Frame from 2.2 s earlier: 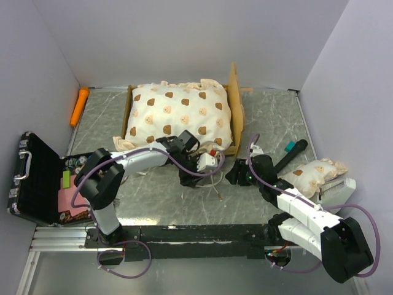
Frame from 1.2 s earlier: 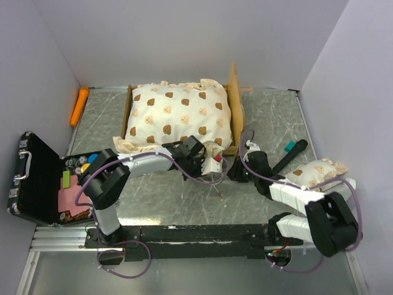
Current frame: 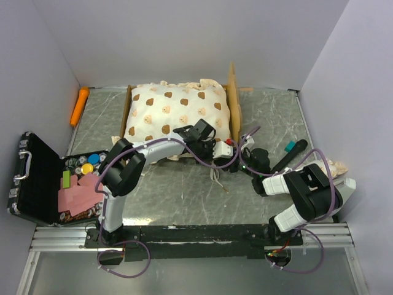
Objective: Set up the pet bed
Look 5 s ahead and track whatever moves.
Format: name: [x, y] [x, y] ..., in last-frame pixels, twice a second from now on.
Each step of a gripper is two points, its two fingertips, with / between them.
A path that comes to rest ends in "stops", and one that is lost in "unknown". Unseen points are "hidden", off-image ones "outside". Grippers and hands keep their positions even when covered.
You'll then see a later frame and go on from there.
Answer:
robot's left gripper: [210, 162]/[210, 162] [212, 162]/[212, 162] [213, 162]/[213, 162] [214, 161]/[214, 161] [215, 160]/[215, 161] [209, 160]/[208, 167] [217, 176]/[211, 186] [228, 184]/[222, 193] [228, 186]/[225, 190] [217, 189]/[217, 189] [192, 166]/[192, 166]
robot's right gripper: [214, 160]/[218, 160] [214, 160]/[217, 159] [212, 162]/[215, 162] [212, 163]/[212, 163] [214, 162]/[214, 162] [217, 162]/[217, 162] [217, 162]/[217, 162] [217, 163]/[217, 163] [218, 162]/[218, 162] [221, 159]/[221, 159] [225, 159]/[225, 159]

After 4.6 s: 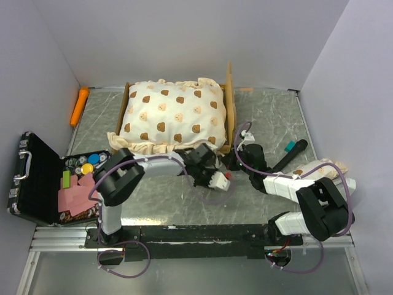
robot's left gripper: [212, 187]/[212, 187] [190, 167]/[190, 167] [186, 166]/[186, 166] [183, 177]/[183, 177] [185, 176]/[185, 176] [188, 177]/[188, 177] [191, 178]/[191, 178] [193, 178]/[193, 178] [193, 177]/[192, 180] [180, 160]/[179, 170] [133, 121]/[140, 131]
robot's right gripper: [222, 159]/[222, 159] [226, 158]/[226, 158] [221, 134]/[221, 134] [226, 116]/[226, 116] [230, 114]/[230, 114] [235, 111]/[235, 111] [236, 108]/[236, 108] [238, 107]/[238, 107] [234, 110]/[234, 110] [207, 158]/[207, 158] [209, 160]/[222, 143]

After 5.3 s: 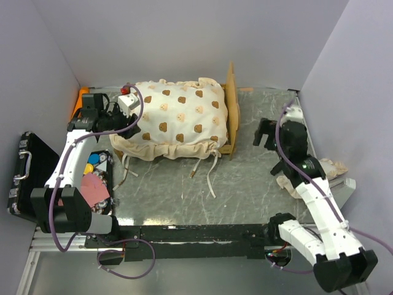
small bear-print pillow: [312, 178] [312, 178] [307, 174] [301, 162] [268, 119] [226, 67] [211, 65] [212, 82] [213, 97] [215, 98] [218, 96]
robot's left gripper: [133, 121]/[141, 130] [136, 126]/[143, 134] [139, 128]/[145, 136] stops
robot's right gripper: [256, 132]/[277, 135] [295, 166]/[305, 186] [301, 178]/[307, 196] [302, 170]/[302, 170] [269, 124]/[269, 124] [237, 85]/[237, 85] [217, 87]/[217, 87] [216, 99]/[216, 99] [217, 98]/[217, 98] [224, 106]/[224, 106] [224, 100]/[229, 102]

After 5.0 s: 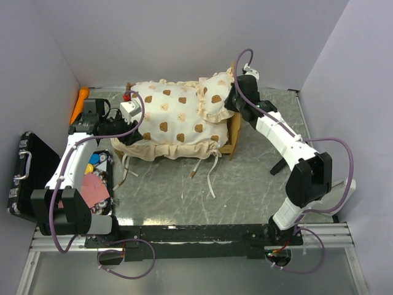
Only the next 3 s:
robot's left gripper: [137, 129]/[143, 137] [137, 129]/[143, 137] [136, 127]/[142, 135] [135, 124]/[142, 132] [133, 123]/[141, 131] [123, 136]/[132, 143] [108, 140]/[128, 146]
robot's right gripper: [226, 101]/[228, 102] [219, 98]/[237, 102] [225, 83]/[238, 81] [224, 105]/[225, 105] [221, 95]/[242, 92] [270, 124]/[292, 129] [258, 154]/[277, 158]

